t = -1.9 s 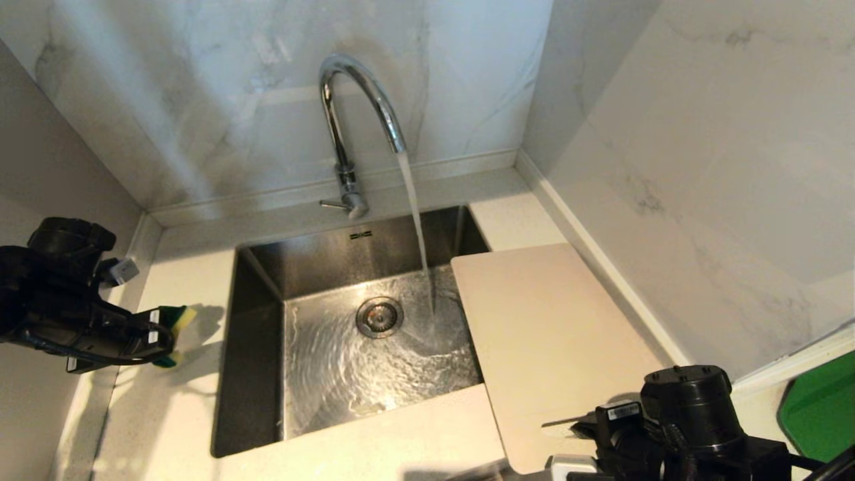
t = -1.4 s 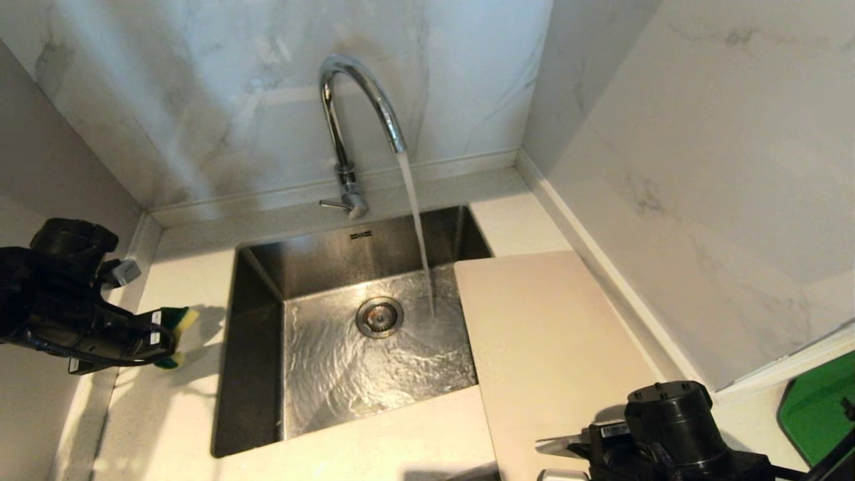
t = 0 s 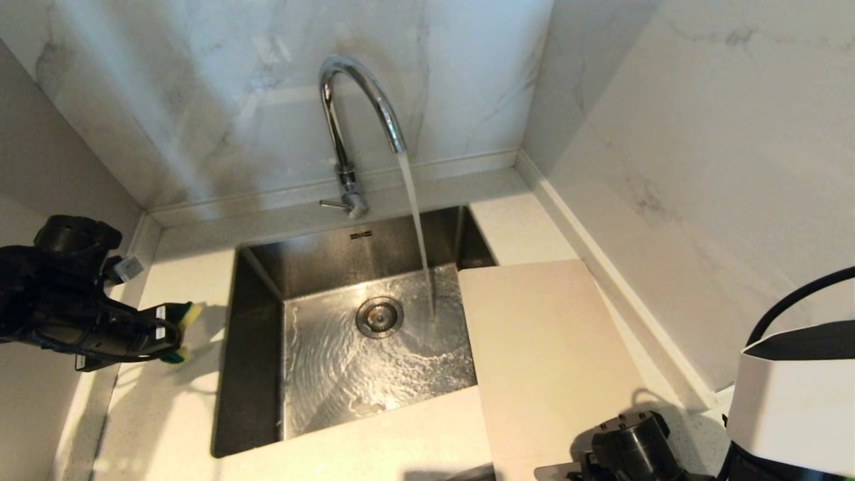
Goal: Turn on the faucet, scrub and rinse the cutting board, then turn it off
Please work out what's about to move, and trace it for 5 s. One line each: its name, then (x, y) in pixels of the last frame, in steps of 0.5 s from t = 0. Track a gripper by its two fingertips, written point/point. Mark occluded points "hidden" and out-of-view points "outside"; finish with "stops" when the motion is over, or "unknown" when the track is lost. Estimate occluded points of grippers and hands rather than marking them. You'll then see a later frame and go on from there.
beige cutting board: (550, 379) (550, 373) (550, 367) (550, 362) stops
green and yellow sponge: (176, 331) (178, 328) (180, 325) (181, 323) (183, 321) (186, 318) (186, 315) stops
robot's left gripper: (171, 352)/(173, 352) (176, 346)/(177, 346) (177, 343)/(179, 343) (178, 343)/(179, 342) (179, 342)/(181, 342) (184, 339)/(186, 339) stops
robot's right gripper: outside outside/(581, 480) outside/(575, 457) outside/(580, 439) outside/(585, 427) (587, 466)/(597, 408) (591, 361)/(592, 360) (626, 269)/(627, 268) (755, 152)/(757, 151) outside outside

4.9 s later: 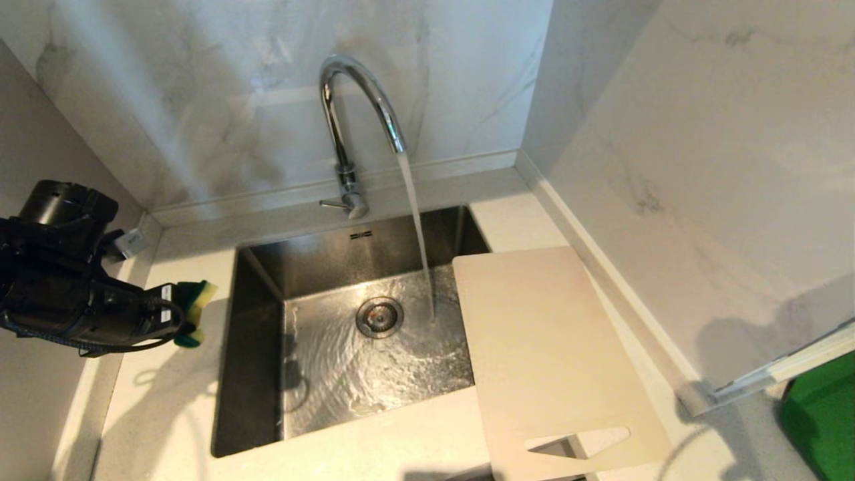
green and yellow sponge: (191, 313) (189, 312) (190, 313) (190, 315) (194, 318) (194, 322) (186, 347) (167, 385) (160, 412) (167, 419) (167, 421)
robot's left gripper: (187, 335)/(189, 335) (185, 334)/(187, 333) (186, 336)/(188, 335) (186, 336)/(188, 335) (191, 340)/(193, 339) (192, 343)/(194, 342) (181, 369)/(182, 369) (147, 418)/(149, 418) (148, 435)/(150, 434) (160, 440)/(162, 440) (160, 442)/(163, 441)

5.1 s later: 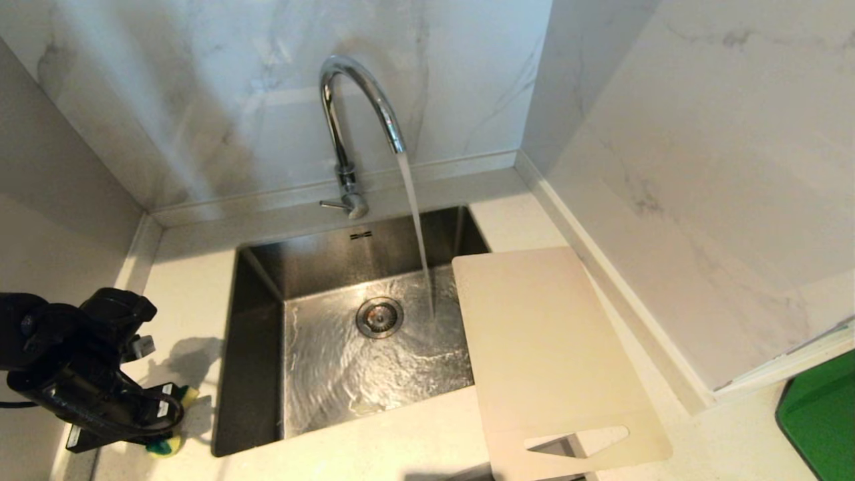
robot's left gripper: (157, 443)/(165, 440) (130, 442)/(183, 424) (138, 393)/(178, 381) (133, 340)/(135, 340) (181, 308)/(182, 308) (273, 245)/(275, 245) (324, 204)/(324, 203) (339, 200)/(340, 199) (347, 211)/(348, 211) (351, 211)/(352, 211) (343, 205)/(343, 205)

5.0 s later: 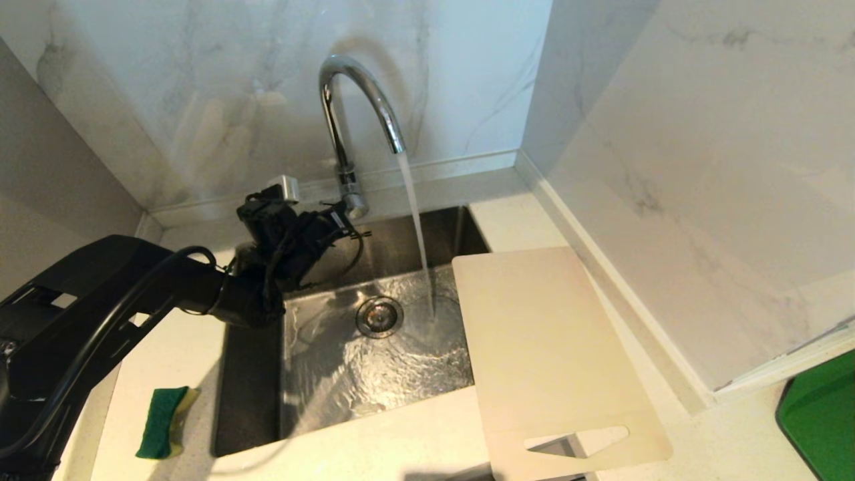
robot's left gripper: (343, 205)/(343, 205) (334, 199)/(334, 198) (321, 193)/(322, 193) (318, 192)/(319, 191) (317, 189)/(318, 188) (293, 194)/(294, 194) (166, 225)/(167, 224) (61, 288)/(63, 288) outside outside outside

